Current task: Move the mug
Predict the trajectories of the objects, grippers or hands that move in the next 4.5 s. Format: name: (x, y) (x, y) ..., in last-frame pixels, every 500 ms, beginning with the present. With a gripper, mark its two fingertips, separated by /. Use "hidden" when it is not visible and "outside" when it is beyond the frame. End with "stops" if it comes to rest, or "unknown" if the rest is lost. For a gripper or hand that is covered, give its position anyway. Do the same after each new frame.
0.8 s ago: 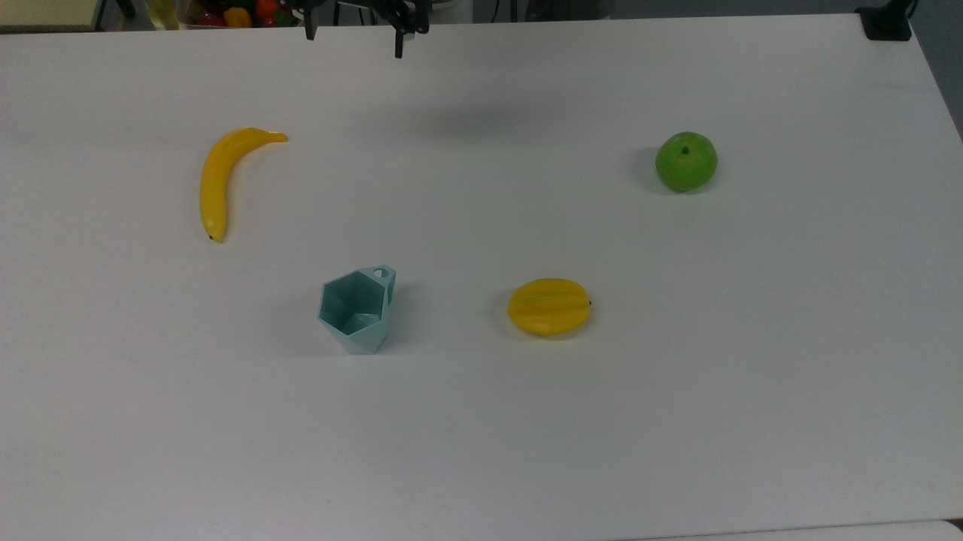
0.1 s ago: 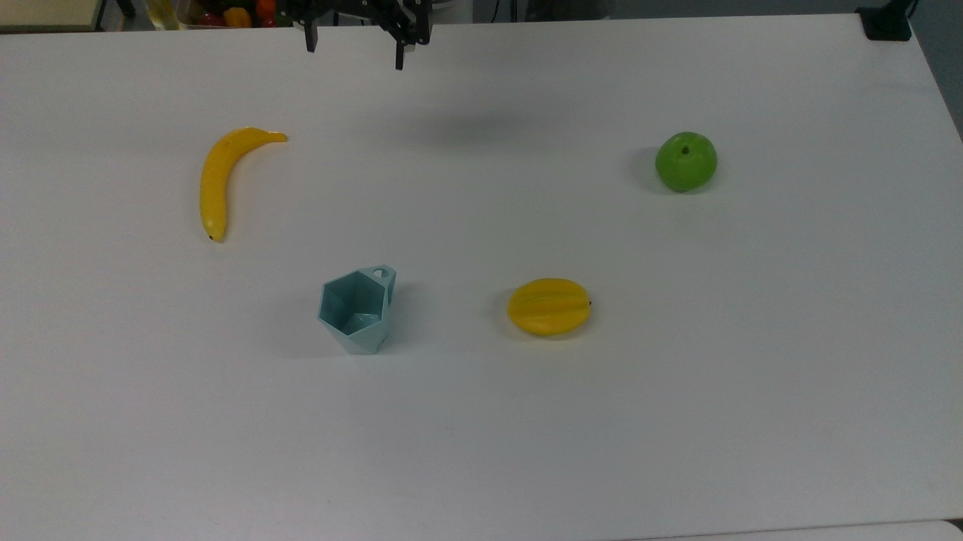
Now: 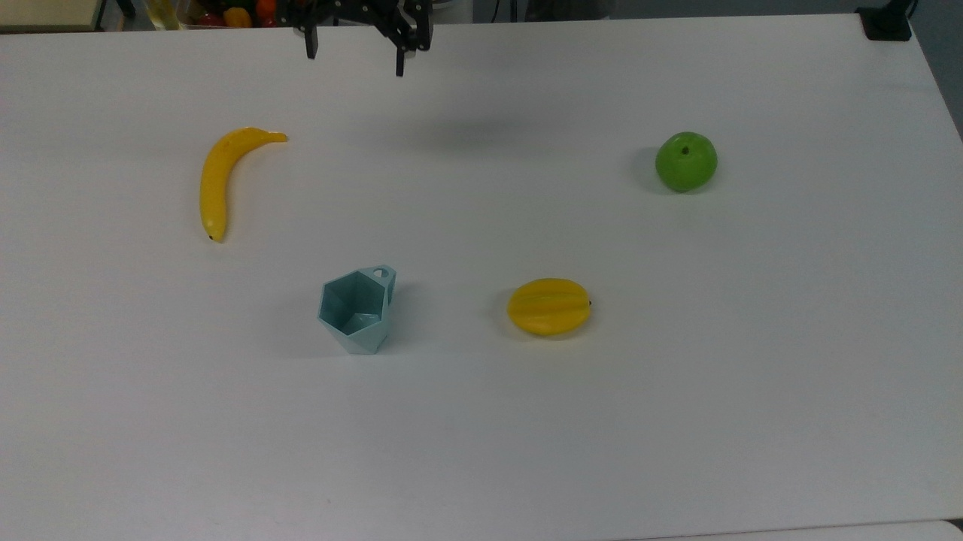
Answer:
light blue hexagonal mug: (358, 311) (358, 311) (358, 311) (357, 312) (353, 301) (373, 249) (396, 211) (400, 204) stops
gripper: (317, 55)/(396, 70) (337, 157)/(405, 182) (361, 236)/(414, 268) (373, 276)/(404, 295) (374, 284)/(390, 292) (382, 214)/(400, 221) (403, 174)/(421, 179) (380, 152)/(433, 168) (368, 107)/(440, 126) (329, 29)/(412, 38)

